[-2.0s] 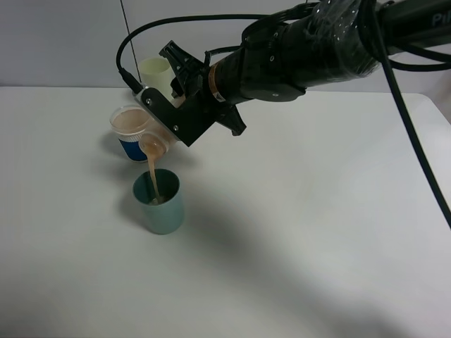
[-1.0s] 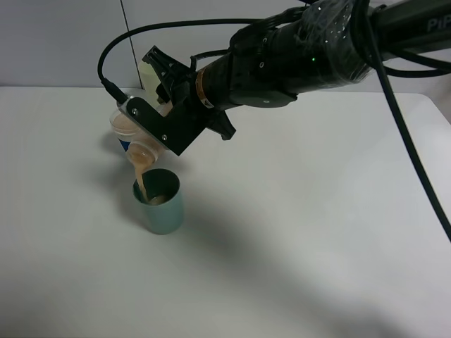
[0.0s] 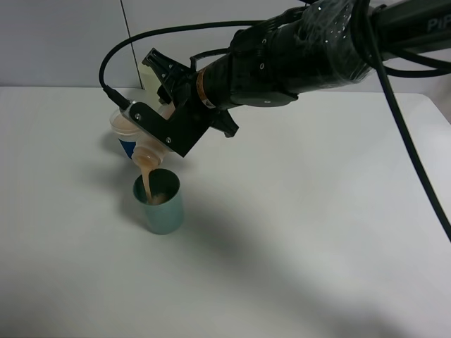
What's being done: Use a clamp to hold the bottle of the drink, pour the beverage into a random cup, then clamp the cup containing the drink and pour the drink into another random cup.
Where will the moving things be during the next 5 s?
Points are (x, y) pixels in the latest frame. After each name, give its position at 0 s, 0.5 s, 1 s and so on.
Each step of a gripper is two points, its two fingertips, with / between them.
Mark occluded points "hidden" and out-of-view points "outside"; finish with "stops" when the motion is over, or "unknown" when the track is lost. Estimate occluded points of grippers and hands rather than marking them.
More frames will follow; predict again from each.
clear drink bottle with pink label: (163, 125) (163, 122) (163, 120) (164, 121) (162, 122) (160, 122) (156, 125) (155, 126) stops
right gripper: (185, 119)/(159, 99) (185, 114)/(159, 93) (185, 111)/(159, 90) (185, 111)/(157, 91) (183, 110)/(154, 91) (181, 109)/(152, 92) (178, 110)/(147, 94) (176, 109)/(146, 94) (175, 109)/(145, 94) (174, 108)/(143, 94) (172, 107)/(141, 94)

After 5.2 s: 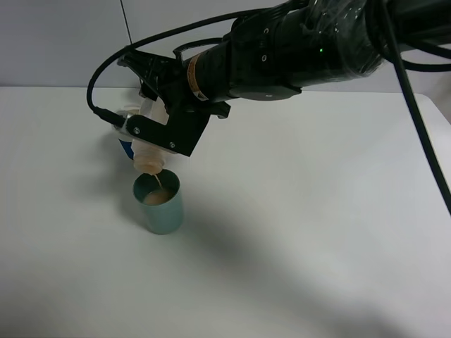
clear drink bottle with pink label: (153, 127) (151, 127) (150, 128) (148, 127) (146, 124) (150, 116) (175, 89) (200, 61) (230, 37) (263, 26) (286, 40)
right gripper: (171, 106)/(140, 94) (169, 105)/(136, 94) (166, 104)/(132, 94) (165, 104)/(132, 93) (166, 107)/(136, 91) (171, 107)/(146, 88) (190, 97)/(184, 79) (210, 88)/(222, 69) (233, 74)/(258, 57) (257, 61)/(286, 48) (276, 71)/(306, 62)

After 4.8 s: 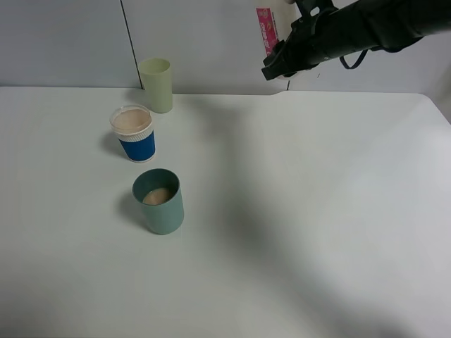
clear drink bottle with pink label: (280, 30) (298, 61) (307, 57) (311, 54) (316, 55) (323, 58) (329, 62) (336, 52) (338, 46) (342, 68) (346, 89)
right gripper: (268, 60)/(299, 51) (293, 94)/(320, 84) (297, 91)/(326, 83) (298, 87)/(329, 83) (303, 87)/(334, 83) (310, 90)/(340, 83) (318, 92)/(347, 84) (323, 81)/(353, 76) (316, 75)/(348, 80) (319, 92)/(350, 98) (322, 108)/(353, 116)

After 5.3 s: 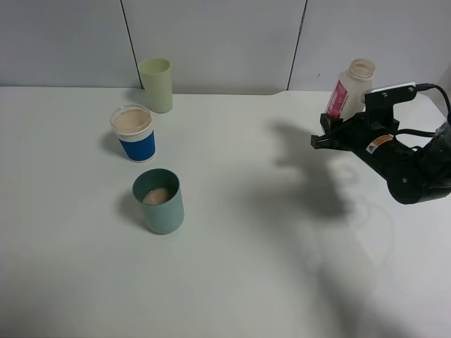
clear drink bottle with pink label: (348, 101) (347, 112) (347, 122) stops
right gripper: (324, 118)/(354, 126) (325, 129)/(354, 136) (328, 139)/(356, 144) (328, 137)/(355, 144) (328, 137)/(355, 144) (320, 137)/(364, 144) (324, 127)/(370, 133) (336, 121)/(382, 121) (358, 107)/(408, 107) outside outside

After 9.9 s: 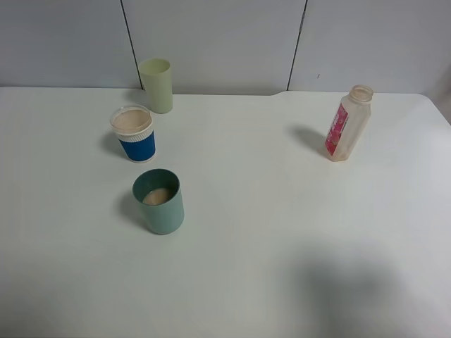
left gripper: outside (6, 150)/(4, 146) (39, 160)/(38, 156) (78, 179)/(45, 169) (113, 186)/(58, 166) (128, 198)/(76, 172) (131, 214)/(83, 185) (135, 231)/(89, 199) (149, 237)/(107, 207) (155, 237)/(115, 209) (153, 236)/(115, 207)

